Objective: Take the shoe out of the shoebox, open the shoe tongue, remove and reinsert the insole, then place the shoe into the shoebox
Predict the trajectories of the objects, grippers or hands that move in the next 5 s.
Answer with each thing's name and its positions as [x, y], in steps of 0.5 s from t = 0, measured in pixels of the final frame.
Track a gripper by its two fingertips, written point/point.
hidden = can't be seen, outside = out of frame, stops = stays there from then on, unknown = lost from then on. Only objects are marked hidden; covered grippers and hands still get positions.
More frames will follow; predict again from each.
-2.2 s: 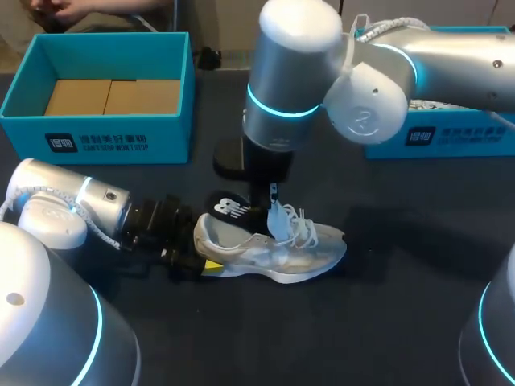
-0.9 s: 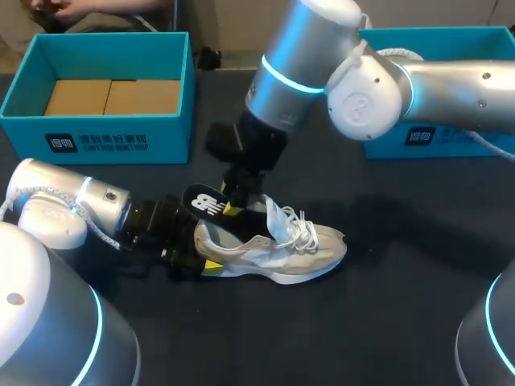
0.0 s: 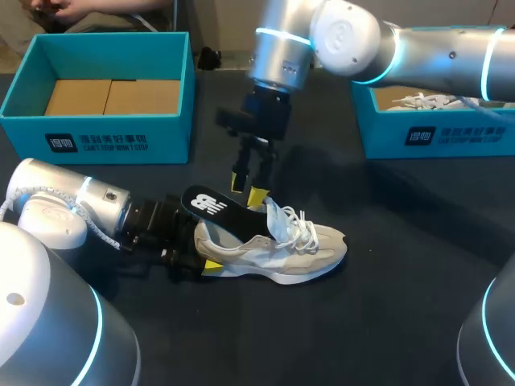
black insole with white logo: [249, 224] [249, 224] [249, 224] [249, 224] [249, 224] [249, 224] [247, 223] [240, 214] [233, 199] [232, 189] [228, 180]
robot's right gripper: [253, 207]/[238, 194] [244, 200]/[233, 189] [244, 199]/[241, 199] [239, 209]/[234, 209] [228, 216]/[224, 217] [225, 219]/[222, 220] [221, 220]/[220, 221] [211, 205]/[211, 205] [206, 174]/[205, 174] [209, 167]/[209, 166] [208, 160]/[208, 160]

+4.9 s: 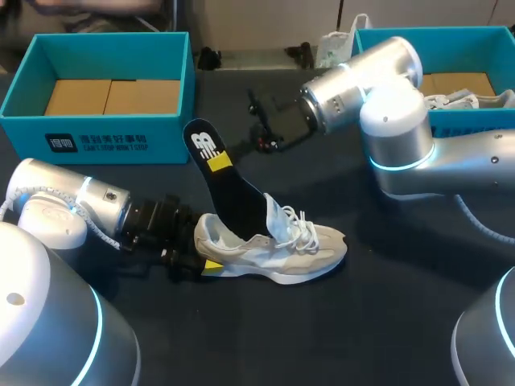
black insole with white logo: [232, 189] [218, 155] [209, 122] [217, 113] [225, 111] [262, 99] [288, 94] [301, 104] [314, 125] [317, 148] [317, 161]
robot's right gripper: [210, 168]/[209, 167] [200, 133]/[200, 133] [197, 88]/[197, 88] [204, 79]/[204, 79] [209, 77]/[209, 77] [251, 63]/[251, 64] [275, 54]/[275, 55] [285, 60]/[285, 60] [300, 80]/[300, 80] [305, 104]/[305, 105] [305, 115]/[305, 115]

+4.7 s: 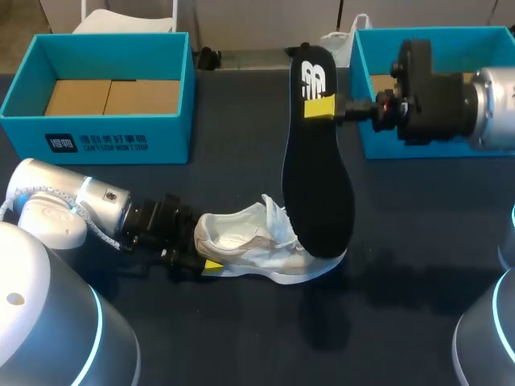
robot's left gripper: [228, 236]/[222, 267] [228, 236]/[222, 267] [222, 234]/[217, 267] [210, 230]/[204, 263] [203, 225]/[196, 258] [201, 221]/[191, 254] [198, 215]/[187, 247] [200, 213]/[190, 247] [211, 213]/[203, 246] [218, 213]/[211, 246] [226, 202]/[220, 236]

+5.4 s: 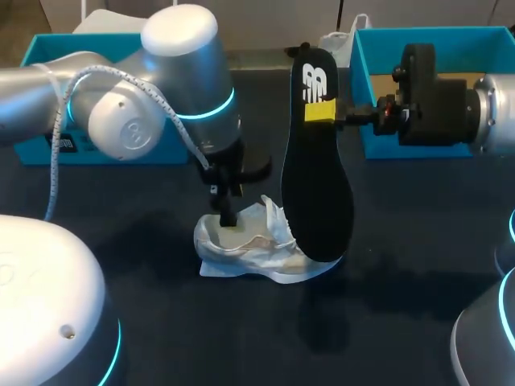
beige and white sneaker: [268, 246] [268, 246] [268, 246] [268, 246] [265, 245] [258, 237] [251, 223] [244, 210] [248, 193] [266, 193] [282, 207]
robot's left gripper: [237, 198]/[234, 227] [247, 206]/[245, 222] [255, 216]/[253, 229] [253, 224]/[252, 234] [250, 231]/[250, 233] [242, 214]/[241, 215] [246, 203]/[245, 204] [244, 196]/[242, 196] [254, 180]/[252, 179] [274, 178]/[272, 177] [290, 194]/[288, 193]

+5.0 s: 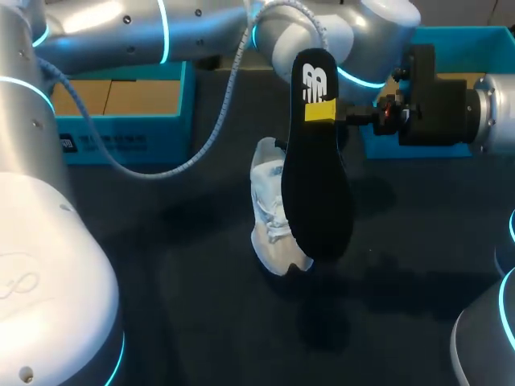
beige and white sneaker: [282, 207] [278, 216] [275, 225] [271, 235] stops
black insole with white logo: [317, 162] [317, 162] [317, 162] [317, 162] [337, 150] [383, 148] [394, 147] [388, 126] [371, 116] [351, 114] [343, 112]
robot's left gripper: [290, 194]/[288, 193] [285, 216]/[284, 215] [291, 227]/[281, 224] [312, 205]/[274, 196] [319, 167]/[277, 165] [312, 139]/[266, 142] [284, 114]/[237, 125] [253, 99]/[212, 119] [250, 99]/[212, 124] [266, 81]/[234, 111] [260, 67]/[242, 103]
robot's right gripper: [305, 115]/[305, 116] [305, 115]/[305, 116] [305, 115]/[305, 116] [305, 115]/[305, 116] [329, 101]/[329, 102] [385, 98]/[385, 99] [396, 99]/[396, 101] [383, 82]/[383, 83] [364, 75]/[364, 76] [341, 74]/[341, 75] [337, 74]/[338, 76]

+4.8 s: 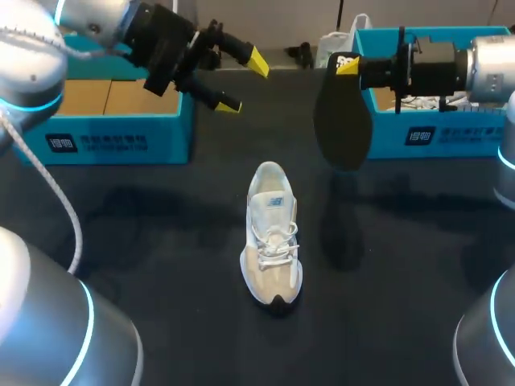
black insole with white logo: [343, 113] [343, 109] [325, 104] [307, 98] [295, 95] [285, 92] [275, 90] [263, 91] [252, 94] [250, 96] [250, 98]
robot's left gripper: [265, 74]/[241, 107] [261, 70]/[251, 108] [271, 71]/[269, 108] [286, 65]/[287, 105] [302, 75]/[302, 90] [304, 83]/[304, 86] [282, 82]/[282, 85] [262, 82]/[262, 85] [255, 89]/[255, 92] [255, 90]/[255, 92] [256, 94]/[256, 97]
robot's right gripper: [337, 74]/[337, 75] [339, 69]/[339, 70] [320, 62]/[320, 63] [302, 59]/[302, 60] [296, 57]/[296, 58] [296, 55]/[296, 68] [310, 55]/[316, 96] [336, 65]/[337, 102] [355, 71]/[354, 107] stops

